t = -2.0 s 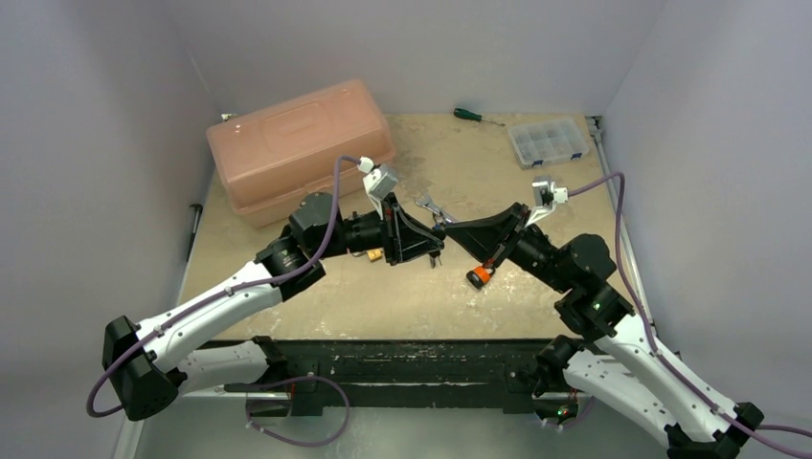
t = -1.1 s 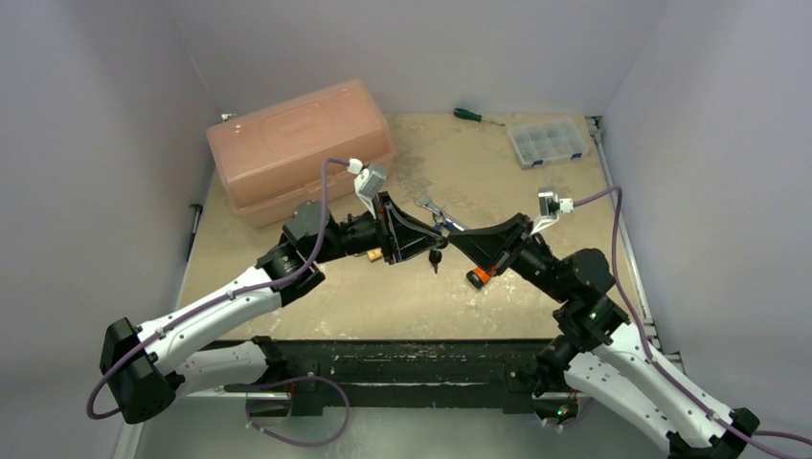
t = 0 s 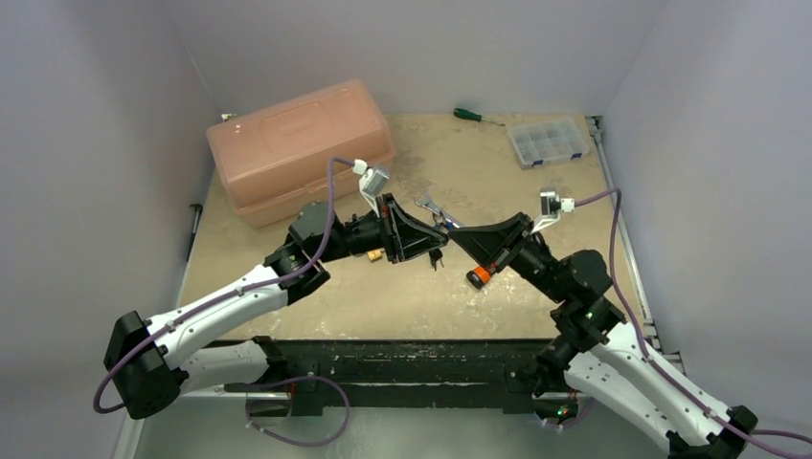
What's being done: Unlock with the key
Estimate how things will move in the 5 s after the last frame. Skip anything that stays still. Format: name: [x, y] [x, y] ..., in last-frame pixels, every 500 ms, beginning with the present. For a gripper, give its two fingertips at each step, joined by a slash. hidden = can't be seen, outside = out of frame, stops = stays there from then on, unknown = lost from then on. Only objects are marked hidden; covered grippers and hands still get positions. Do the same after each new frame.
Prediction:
orange padlock: [481, 275] [481, 275] [481, 275] [481, 275] [481, 275] [481, 275] [481, 275] [481, 275] [481, 275] [482, 259] [483, 242]
bunch of black-headed keys: [439, 249] [437, 251] [426, 254] [408, 255] [394, 253] [388, 255] [386, 256] [384, 254] [383, 255] [390, 255] [398, 255]
robot's left gripper: [445, 238]/[446, 240] [442, 243]/[443, 245] [429, 247]/[430, 249] [414, 249]/[416, 250] [392, 250]/[394, 252] [388, 251]/[390, 253] [387, 252]/[389, 253] [385, 250]/[387, 252] [384, 250]/[386, 251] [385, 250]/[387, 251] [400, 251]/[402, 252]
robot's right gripper: [452, 230]/[452, 230] [457, 236]/[464, 231] [478, 223]/[500, 243] [478, 241]/[500, 267] [471, 261]/[499, 285] [469, 262]/[495, 283] [469, 266]/[493, 284] [473, 267]/[493, 282] [476, 269]/[489, 279] [476, 248]/[487, 260] [476, 231]/[485, 244]

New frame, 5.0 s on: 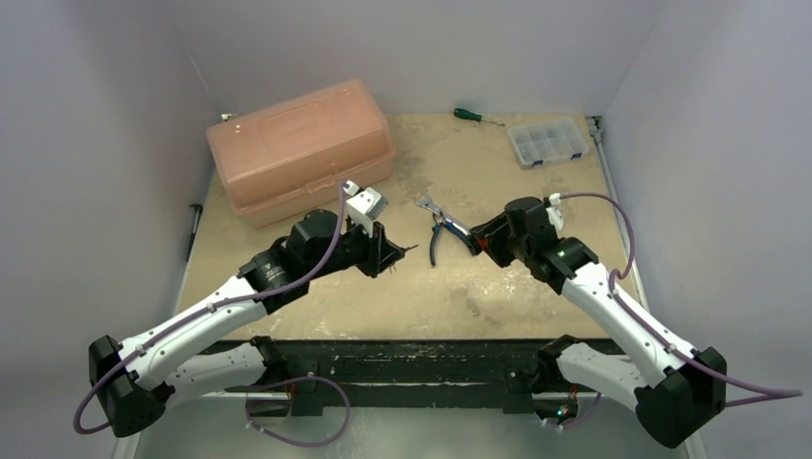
bunch of black-headed keys: [400, 255] [421, 254] [438, 259] [445, 259] [448, 257] [451, 256] stops
robot's left gripper: [402, 251]/[404, 252] [422, 248]/[424, 249] [442, 256]/[443, 257] [447, 253]/[449, 254] [451, 250]/[453, 251] stops

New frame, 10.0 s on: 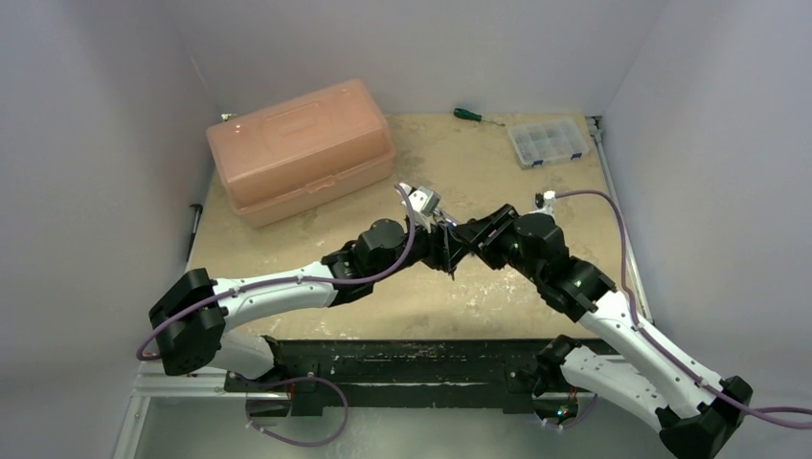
orange padlock: [463, 236] [462, 236] [462, 236] [462, 230] [456, 216] [458, 219] [459, 219] [458, 218] [456, 222] stops
bunch of black-headed keys: [452, 259] [453, 259] [449, 259] [442, 249] [439, 251] stops
robot's left gripper: [456, 236]/[471, 244] [458, 236]/[470, 243] [462, 241]/[469, 245] [459, 237]/[466, 241] [455, 216]/[456, 221] [459, 230]/[459, 235] [462, 231]/[461, 235] [462, 230]/[461, 235] [457, 227]/[459, 244] [444, 230]/[454, 250] [437, 237]/[446, 253]
robot's right gripper: [459, 228]/[467, 239] [459, 227]/[467, 237] [459, 228]/[468, 238] [464, 213]/[482, 227] [480, 228]/[488, 221] [471, 225]/[476, 213] [459, 221]/[463, 213] [457, 218]/[458, 216] stops

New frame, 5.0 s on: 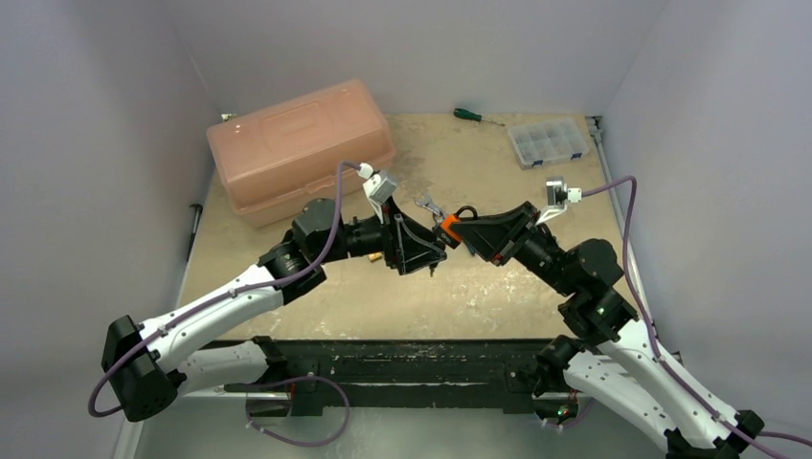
bunch of black-headed keys: [435, 252] [436, 251] [435, 243] [435, 240] [434, 235] [435, 232] [434, 235] [433, 241] [433, 247] stops
robot's left gripper: [436, 237]/[445, 252] [433, 237]/[439, 246] [438, 240]/[438, 241] [438, 236]/[438, 236] [436, 233]/[436, 233] [436, 230]/[436, 230] [405, 211]/[434, 240] [398, 223]/[425, 256] [422, 224]/[448, 255] [434, 223]/[460, 253] [446, 229]/[460, 245]

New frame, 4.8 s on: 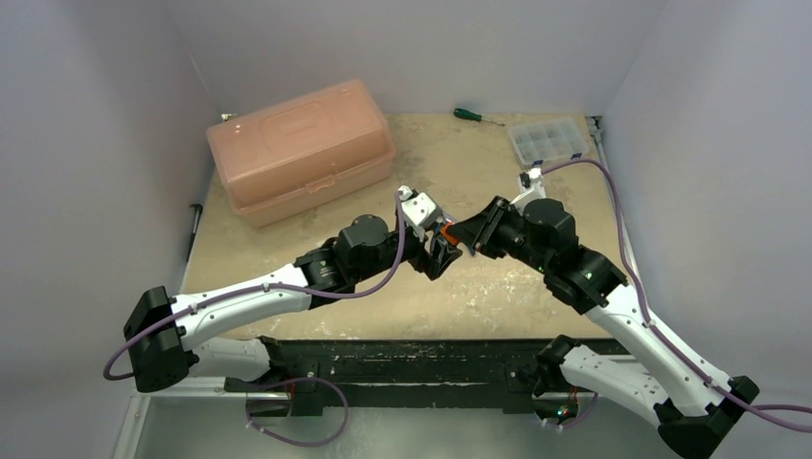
orange padlock: [450, 233] [453, 232] [438, 237] [431, 240] [430, 242] [432, 236] stops
bunch of black-headed keys: [434, 251] hidden [423, 259] [410, 265] [409, 263] [414, 258] stops
robot's left gripper: [439, 226]/[461, 250] [449, 228]/[462, 242] [430, 235]/[441, 251] [426, 240]/[434, 259] [425, 241]/[434, 260] [425, 231]/[435, 249] [425, 232]/[435, 251] [422, 230]/[433, 248] [420, 228]/[431, 245] [418, 228]/[430, 245] [410, 224]/[431, 264]
robot's right gripper: [452, 228]/[456, 230] [453, 223]/[462, 228] [463, 220]/[486, 218] [455, 233]/[477, 215] [446, 245]/[460, 227] [448, 258]/[457, 240] [434, 251]/[449, 239] [432, 244]/[443, 238] [427, 235]/[434, 234] [425, 234]/[428, 234] [427, 240]/[431, 240]

